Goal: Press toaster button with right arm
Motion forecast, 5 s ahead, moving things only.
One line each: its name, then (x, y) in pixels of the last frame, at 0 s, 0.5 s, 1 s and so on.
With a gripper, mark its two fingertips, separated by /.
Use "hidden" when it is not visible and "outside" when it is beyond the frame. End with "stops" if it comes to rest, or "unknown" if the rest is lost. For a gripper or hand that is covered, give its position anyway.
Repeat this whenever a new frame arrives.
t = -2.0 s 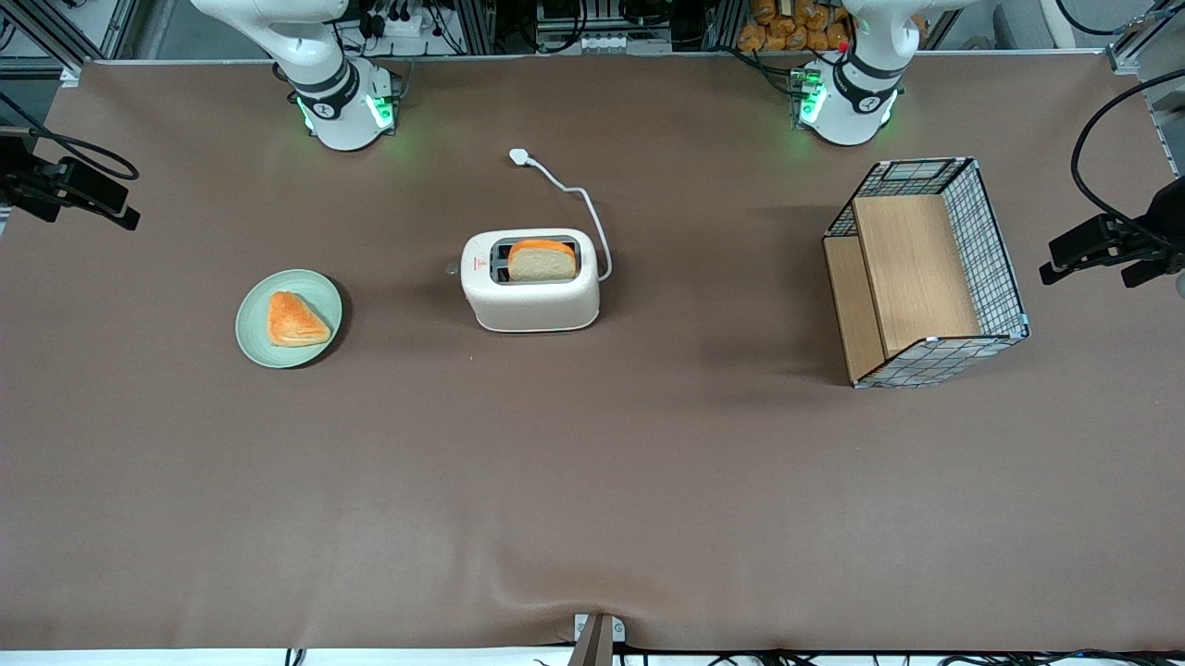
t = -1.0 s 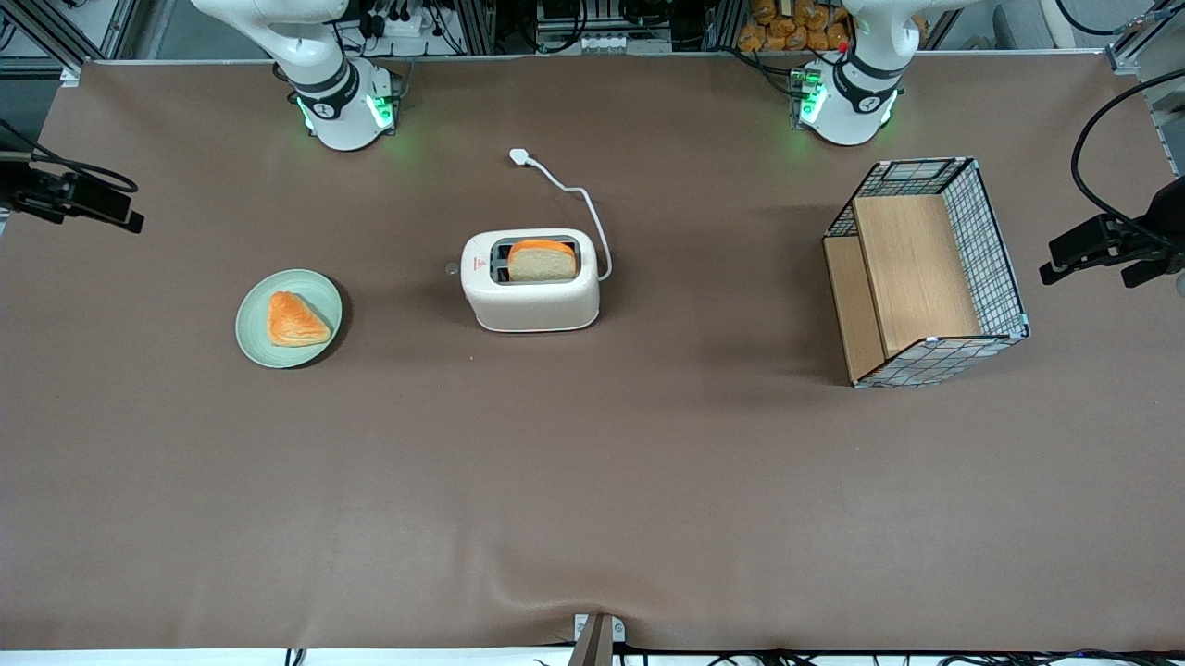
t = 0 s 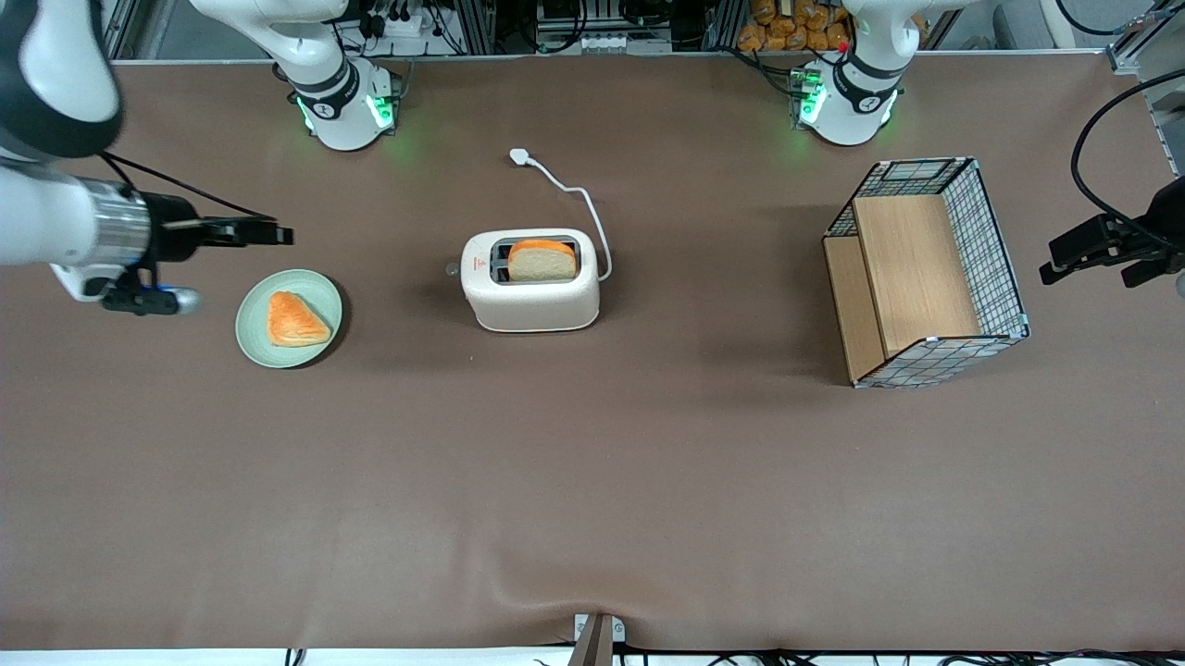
gripper: (243, 236)/(291, 236) (323, 254)/(372, 250) (345, 253)/(392, 250) (393, 265)/(408, 264) (422, 261)/(422, 261) (440, 260)/(441, 260) (450, 260)/(450, 260) (451, 267)/(451, 267) (451, 273)/(451, 273) (453, 278)/(454, 278) (456, 283)/(456, 283)

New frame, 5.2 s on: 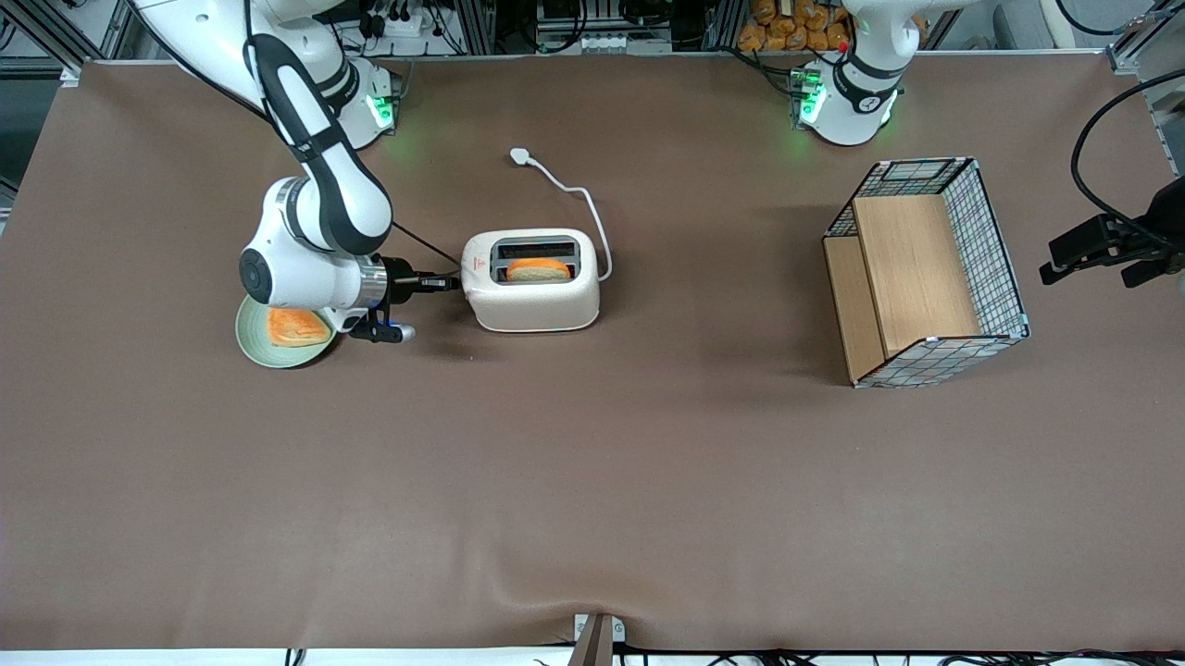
gripper: (456, 283)/(456, 283) (454, 280)/(454, 280) (426, 286)/(438, 285) (359, 300)/(398, 298) (287, 317)/(333, 313) (217, 310)/(274, 304) (165, 282)/(231, 274) (112, 242)/(183, 241) (86, 231)/(161, 231) (80, 227)/(156, 227) (88, 238)/(162, 239)

